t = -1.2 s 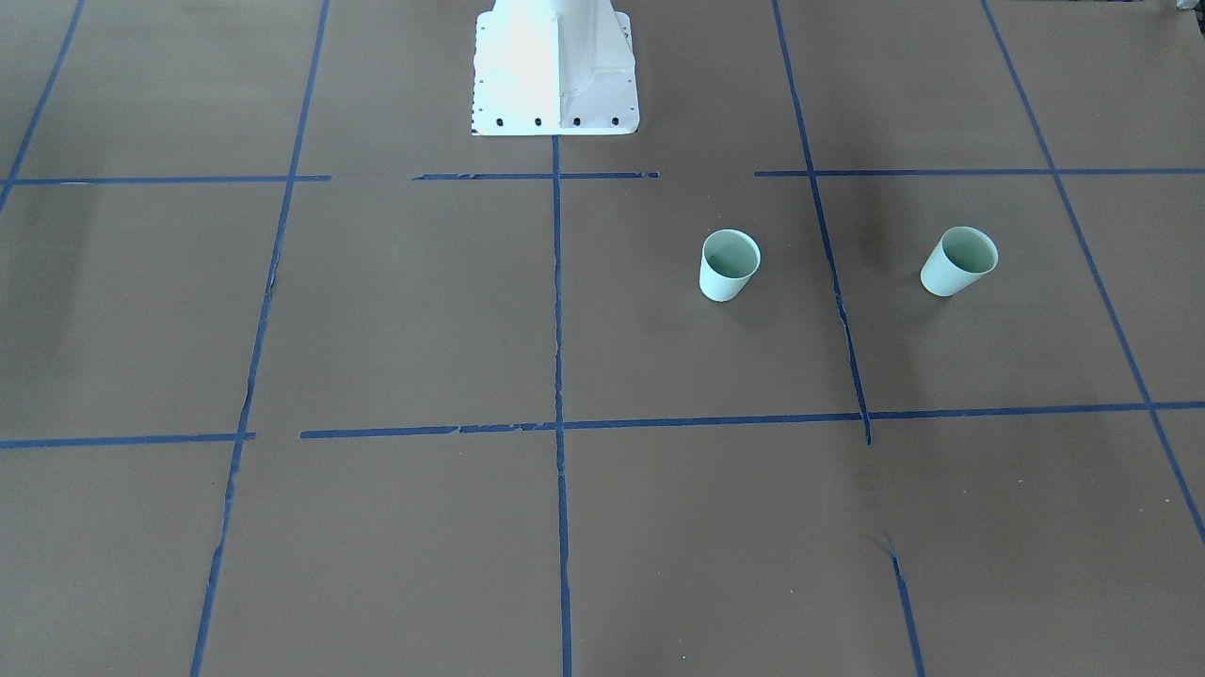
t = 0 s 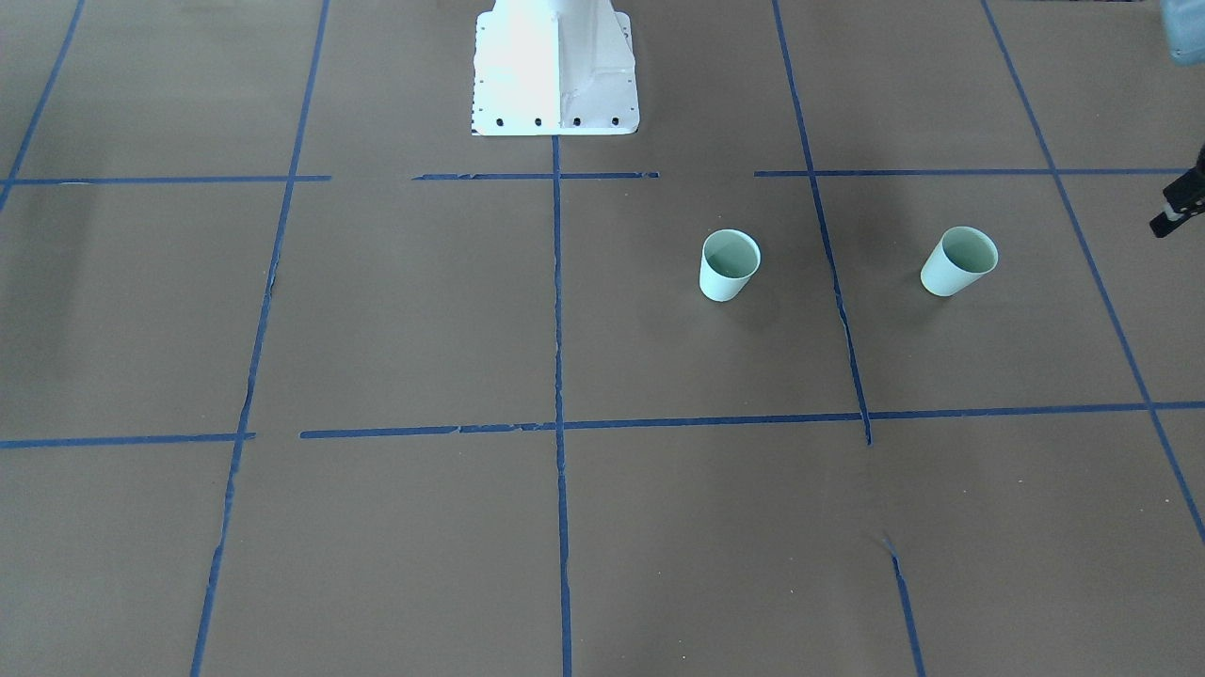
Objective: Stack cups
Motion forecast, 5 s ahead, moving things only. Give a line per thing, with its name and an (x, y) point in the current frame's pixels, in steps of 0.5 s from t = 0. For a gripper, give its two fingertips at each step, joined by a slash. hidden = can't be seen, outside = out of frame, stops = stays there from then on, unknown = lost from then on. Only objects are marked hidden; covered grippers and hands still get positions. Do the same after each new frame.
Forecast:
mint green cup: (958, 261) (958, 261) (958, 261) (958, 261) (958, 261) (957, 249) (955, 237) (930, 221) (902, 205) (840, 214) (778, 224)
black robot gripper: (1156, 233)/(1203, 228) (1071, 237)/(1127, 232) (1009, 242)/(1068, 239) (980, 250)/(1036, 249) (958, 254)/(1013, 254) (965, 247)/(1001, 245) (972, 240)/(988, 236) (948, 224)/(961, 221) (919, 207)/(932, 205) (857, 215)/(869, 214) (795, 224)/(806, 222)

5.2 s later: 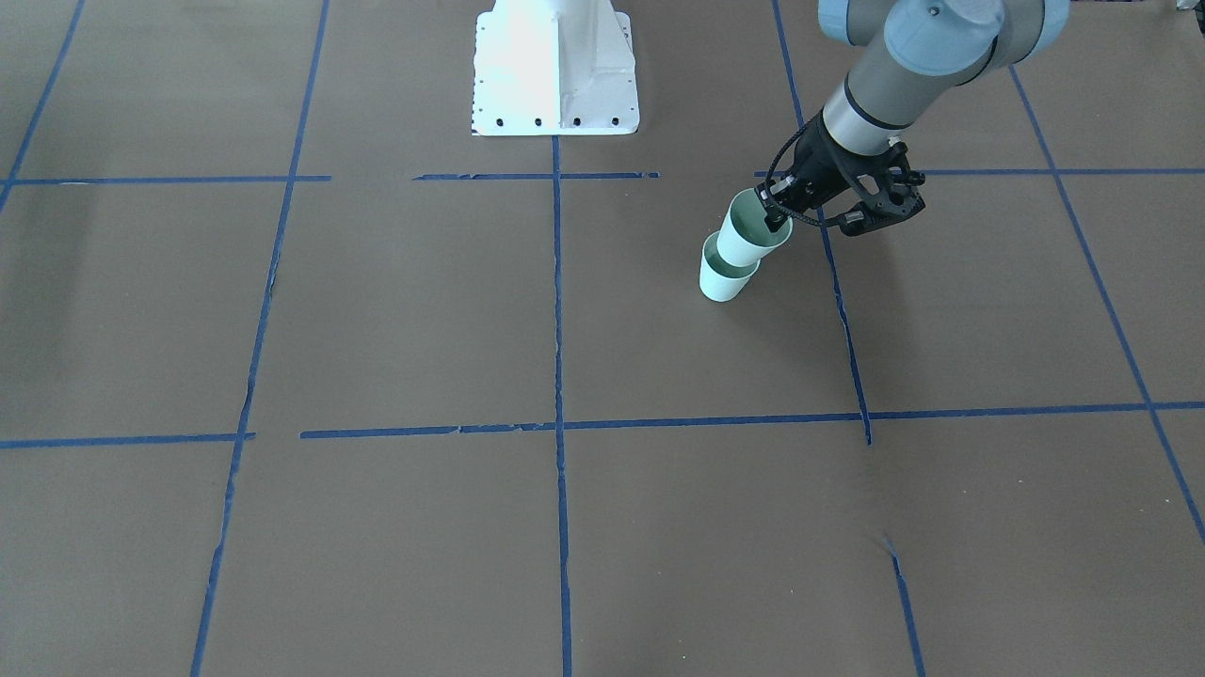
mint green cup: (753, 228) (750, 233) (746, 238) (742, 244) (737, 250) stops
black robot gripper: (770, 228)/(781, 226) (767, 233)/(779, 230) (763, 238)/(776, 234) (785, 244)/(815, 237) (810, 250)/(860, 239) (836, 255)/(905, 241) (1044, 260)/(1116, 243) outside outside outside outside

